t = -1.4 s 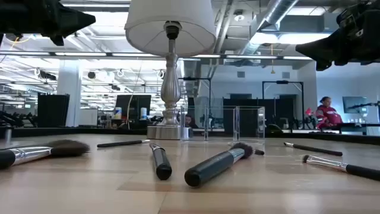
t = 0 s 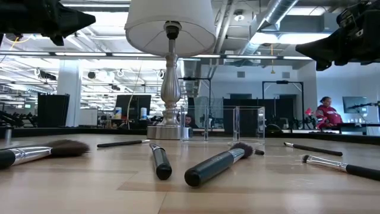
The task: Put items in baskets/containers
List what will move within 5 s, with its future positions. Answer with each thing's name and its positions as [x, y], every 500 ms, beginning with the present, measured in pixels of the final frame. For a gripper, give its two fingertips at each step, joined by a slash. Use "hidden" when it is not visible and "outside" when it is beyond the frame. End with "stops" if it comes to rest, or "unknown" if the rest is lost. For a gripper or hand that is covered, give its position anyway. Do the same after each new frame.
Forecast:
robot's left gripper: [95, 18]/[95, 18] [95, 18]/[95, 18] [95, 18]/[95, 18] [95, 18]/[95, 18] [95, 18]/[95, 18] [95, 16]/[95, 16] [92, 4]/[91, 4] [101, 24]/[100, 21] [124, 37]/[126, 33] stops
robot's right gripper: [296, 49]/[296, 49] [296, 49]/[296, 49] [296, 49]/[296, 49] [296, 49]/[296, 49] [296, 49]/[296, 49] [296, 49]/[296, 49] [296, 49]/[296, 49] [295, 36]/[295, 36] [290, 25]/[290, 26] [267, 16]/[265, 25] [285, 73]/[288, 79]

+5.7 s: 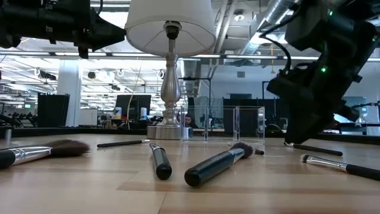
thin black makeup brush: [313, 149] [316, 149] [318, 149] [307, 79] [292, 32] [269, 39] [251, 48] [234, 79] [232, 101] [241, 114] [245, 119]
robot's right gripper: [288, 144]/[295, 145] [282, 152]/[289, 153] [286, 154]/[290, 154] [269, 94]/[270, 94] [262, 33]/[262, 33] outside [245, 39]/[245, 39] [214, 67]/[214, 67] [211, 82]/[211, 82] [216, 88]/[218, 88] [219, 42]/[223, 44]

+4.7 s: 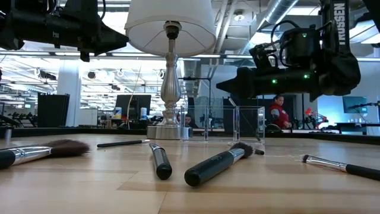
thin black makeup brush: [123, 143] [123, 143] [123, 143] [123, 143] [121, 143] [119, 143] [114, 134] [122, 73] [132, 27] [134, 18] [135, 17]
robot's left gripper: [127, 43]/[129, 40] [132, 48]/[133, 44] [154, 48]/[156, 45] [148, 105]/[152, 103] [144, 132]/[148, 131] [138, 146]/[143, 146] [141, 147]/[141, 147] [157, 65]/[157, 65] [159, 3]/[159, 2] [160, 6]/[161, 6] [160, 6]/[160, 5]
robot's right gripper: [216, 86]/[218, 86] [227, 17]/[230, 23] [237, 5]/[239, 15] outside outside outside/[242, 0] outside/[242, 1] outside/[230, 7] [186, 17]/[187, 28] outside/[159, 9] outside/[159, 4]

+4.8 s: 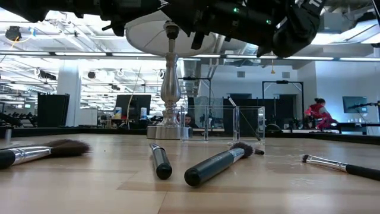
thin black makeup brush: [245, 119] [245, 119] [247, 119] [257, 119] [267, 119] [269, 120] [258, 120] [251, 120] stops
thin black makeup brush: [135, 17] [135, 16] [142, 21] [173, 48] [204, 74] [217, 94] [209, 109] [205, 116] stops
clear acrylic organizer: [223, 124] [223, 124] [225, 124] [235, 124] [245, 124] [247, 124] [235, 124] [228, 124] stops
robot's left gripper: [160, 6]/[160, 5] [160, 6]/[160, 5] [160, 9]/[161, 6] [157, 20]/[159, 16] [158, 25]/[161, 22] [158, 26]/[161, 22] [159, 26]/[161, 22] [149, 55]/[151, 49] [120, 87]/[121, 81] [122, 91]/[125, 88] [127, 93]/[131, 90]
robot's right gripper: outside/[159, 5] [159, 3]/[159, 3] [162, 0]/[162, 1] [203, 40]/[203, 40] [222, 80]/[222, 80] [221, 67]/[221, 68] [215, 100]/[216, 101] [203, 73]/[209, 75] [187, 41]/[192, 44] [214, 64]/[220, 71] [231, 129]/[241, 130]

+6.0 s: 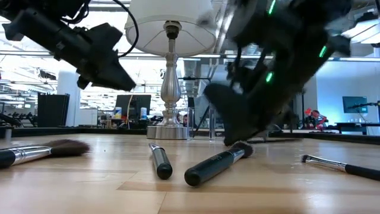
thin black makeup brush: [263, 140] [252, 44] [246, 59] [232, 117] stops
robot's left gripper: [132, 89]/[136, 86] [143, 73]/[146, 69] [143, 72]/[146, 68] [143, 72]/[146, 68] [143, 72]/[146, 68] [144, 72]/[146, 68] [145, 69]/[147, 65] [146, 67]/[148, 63] stops
robot's right gripper: [228, 143]/[229, 143] [235, 3]/[235, 3] [232, 36]/[232, 36] [220, 28]/[220, 28] [223, 17]/[223, 17] [254, 76]/[254, 76] [338, 123]/[338, 123] outside outside outside [349, 152]/[351, 152]

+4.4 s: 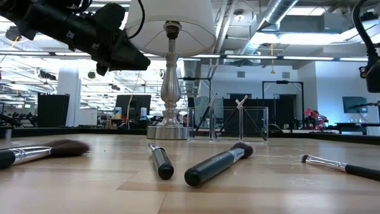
black round-tipped eyeshadow brush: hidden [367, 154] [334, 151] [337, 150] [340, 150] [341, 150] [339, 150] [317, 117] [290, 76] [267, 42] [260, 37]
robot's left gripper: [148, 68]/[150, 64] [148, 67]/[150, 63] [148, 66]/[150, 63] [149, 67]/[152, 63] [149, 66]/[152, 63] [149, 66]/[152, 62] [150, 65]/[153, 60] [150, 63]/[153, 58] [167, 25]/[166, 16] [217, 37]/[218, 27] [222, 37]/[224, 27]
robot's right gripper: outside outside [279, 150]/[279, 150] [272, 141]/[278, 140] [295, 73]/[302, 76] [323, 140]/[330, 138] [321, 158]/[327, 157] [316, 142]/[317, 142] [281, 38]/[282, 39] [243, 44]/[244, 45] [236, 34]/[237, 35]

